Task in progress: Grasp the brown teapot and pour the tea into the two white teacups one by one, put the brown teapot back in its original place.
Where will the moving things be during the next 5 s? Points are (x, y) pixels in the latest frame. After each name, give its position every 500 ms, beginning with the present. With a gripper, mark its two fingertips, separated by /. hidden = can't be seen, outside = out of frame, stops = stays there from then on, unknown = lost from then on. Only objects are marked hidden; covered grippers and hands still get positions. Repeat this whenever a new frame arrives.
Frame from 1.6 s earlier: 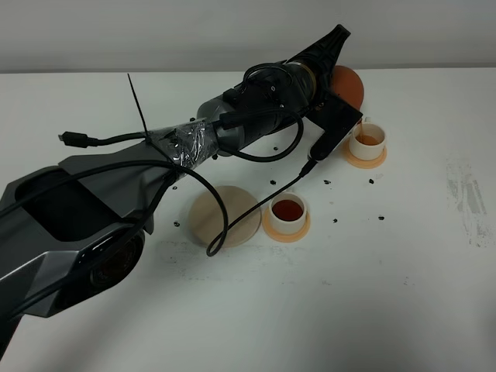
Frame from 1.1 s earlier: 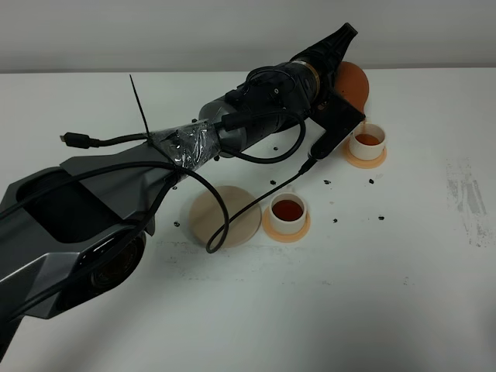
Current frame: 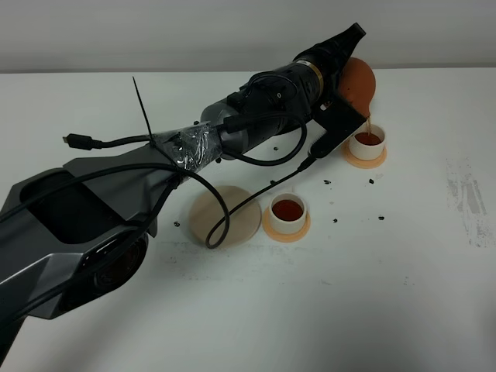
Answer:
brown clay teapot: (350, 84) (352, 85) (353, 87) (355, 89) (351, 88) (360, 83) (380, 110) (380, 147) (371, 166) (357, 177) (324, 168)
black robot gripper: (329, 68)/(332, 60) (330, 69)/(333, 62) (332, 71)/(335, 63) (333, 72)/(337, 64) (323, 77)/(325, 69) (324, 85)/(325, 76) (341, 120)/(341, 111) (343, 157)/(343, 148) (338, 176)/(337, 167) (325, 188)/(324, 179) (292, 182)/(290, 174)

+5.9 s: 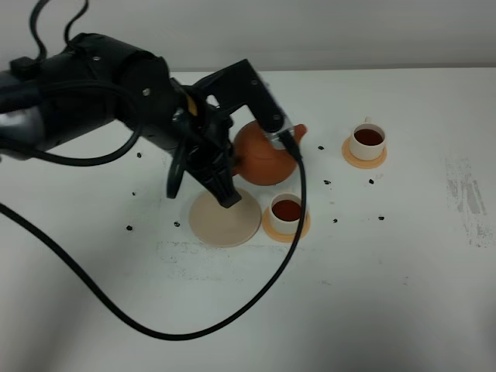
brown clay teapot: (263, 153) (243, 179) (223, 205) (218, 211) stops
black robot gripper: (232, 172)/(228, 164) (213, 198)/(208, 191) (194, 224)/(189, 217) (188, 229)/(185, 217) (186, 228)/(186, 207) (173, 211)/(176, 179) (152, 199)/(157, 162) (41, 188)/(52, 144) outside outside outside

